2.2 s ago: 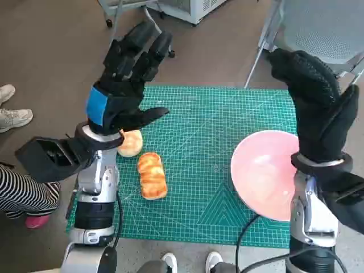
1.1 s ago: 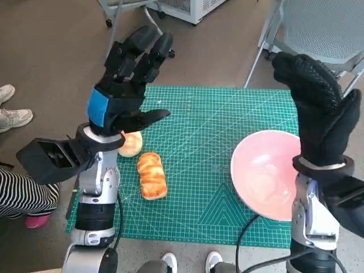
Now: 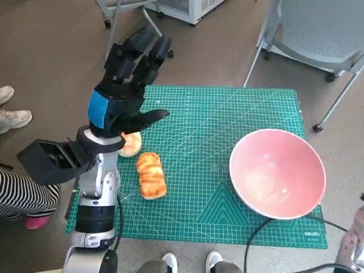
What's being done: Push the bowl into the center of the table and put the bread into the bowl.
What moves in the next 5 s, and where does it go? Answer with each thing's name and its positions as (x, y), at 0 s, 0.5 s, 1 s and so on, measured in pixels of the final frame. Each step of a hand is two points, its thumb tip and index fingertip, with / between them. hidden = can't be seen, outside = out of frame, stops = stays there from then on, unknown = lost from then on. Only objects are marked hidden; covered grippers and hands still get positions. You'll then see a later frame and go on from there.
pink bowl: (278, 175) (278, 175) (268, 166) (253, 158) (232, 151) (214, 144) (211, 143) stops
left robot hand: (168, 113)/(167, 37) (167, 113)/(167, 39) (162, 112)/(162, 37) (156, 112)/(155, 36) (149, 114)/(148, 36) (146, 115)/(143, 36) (147, 116)/(145, 39) (151, 117)/(148, 40) (145, 123)/(149, 48) (137, 131)/(149, 57) (129, 138)/(149, 67)
right robot hand: outside (363, 159)/(361, 142) (349, 152)/(331, 135) (332, 138)/(303, 122) (315, 117)/(286, 104) (295, 100)/(265, 89) (297, 88)/(267, 79) (326, 77)/(284, 59) (333, 79)/(282, 55) (332, 83)/(275, 56) (332, 88)/(267, 57)

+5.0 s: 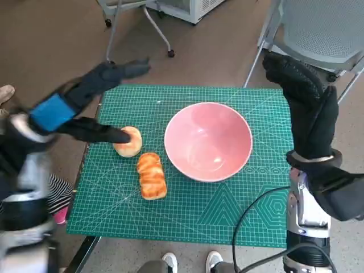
long ridged bread: (152, 176) (152, 176) (152, 176) (152, 176) (152, 176) (152, 176) (152, 176) (151, 175) (150, 175) (147, 173) (139, 171)
left robot hand: (129, 138)/(149, 67) (111, 163)/(154, 126) (107, 175)/(154, 160) (119, 182)/(163, 169) (130, 187)/(173, 175) (134, 189)/(176, 179) (134, 191)/(175, 181) (137, 188)/(170, 183) (140, 185)/(165, 184) (138, 184)/(162, 182) (130, 183)/(155, 181)
right robot hand: (332, 88)/(267, 57) (332, 88)/(268, 58) (333, 86)/(268, 57) (336, 88)/(270, 57) (339, 91)/(272, 62) (341, 95)/(275, 67) (344, 98)/(277, 68) (345, 99)/(278, 68) stops

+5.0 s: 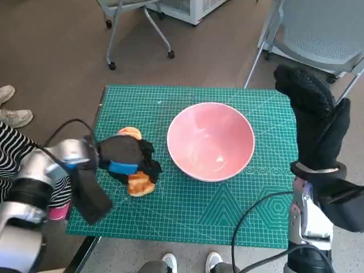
long ridged bread: (139, 171) (145, 149) (176, 121) (213, 122) (212, 136) (211, 148) (212, 152) stops
left robot hand: (130, 183)/(155, 181) (131, 163)/(161, 158) (160, 138)/(195, 134) (197, 137)/(233, 131) (197, 144)/(235, 136) (194, 147)/(236, 133) (167, 133)/(218, 98) (128, 121)/(172, 73) (120, 131)/(159, 85) (114, 140)/(150, 98) (119, 146)/(152, 114)
right robot hand: (346, 100)/(279, 69) (348, 98)/(279, 68) (351, 100)/(282, 69) (355, 100)/(285, 68) (357, 101)/(286, 69) (359, 102)/(287, 70) (360, 103)/(288, 71) (359, 101)/(288, 69) (358, 100)/(287, 69) (358, 98)/(287, 68) (361, 98)/(289, 68)

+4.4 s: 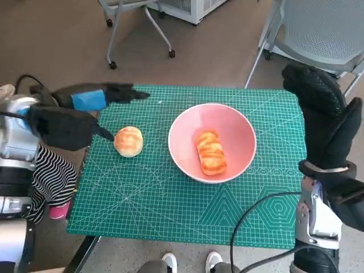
round bread bun: (129, 142) (129, 142) (129, 142) (129, 135) (129, 124) (142, 103) (178, 89) (200, 111) (207, 135) (192, 154) (192, 153)
left robot hand: (113, 139)/(149, 95) (118, 145)/(152, 111) (122, 150)/(154, 127) (125, 147)/(153, 130) (127, 138)/(150, 123) (141, 120)/(160, 108) (174, 111)/(197, 100) (193, 130)/(220, 121) (200, 150)/(231, 140) (185, 154)/(230, 126) (177, 150)/(221, 105)
right robot hand: (358, 98)/(287, 68) (360, 98)/(288, 68) (363, 98)/(290, 68) (363, 98)/(291, 68) (363, 99)/(291, 69) (363, 100)/(291, 69) (363, 99)/(289, 69) (363, 102)/(291, 70) (363, 106)/(294, 73) (363, 108)/(297, 71) (363, 104)/(295, 68)

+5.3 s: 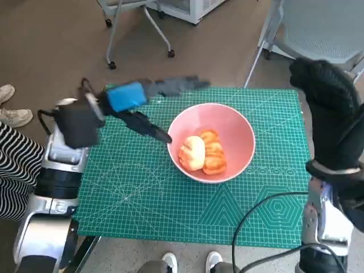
left robot hand: (171, 141)/(209, 84) (175, 121)/(198, 52) (170, 108)/(184, 36) (167, 107)/(177, 36) (169, 113)/(182, 38) (171, 112)/(183, 38) (171, 114)/(183, 41) (169, 118)/(181, 45) (167, 122)/(179, 49) (165, 125)/(176, 52) (161, 126)/(170, 52)
right robot hand: (363, 101)/(295, 63) (363, 81)/(287, 48) (363, 72)/(283, 42) (354, 80)/(279, 47) (351, 85)/(281, 51) (349, 88)/(283, 54) (349, 89)/(283, 55) (348, 89)/(282, 54) (341, 88)/(272, 54) (332, 85)/(267, 53) (324, 85)/(262, 54)

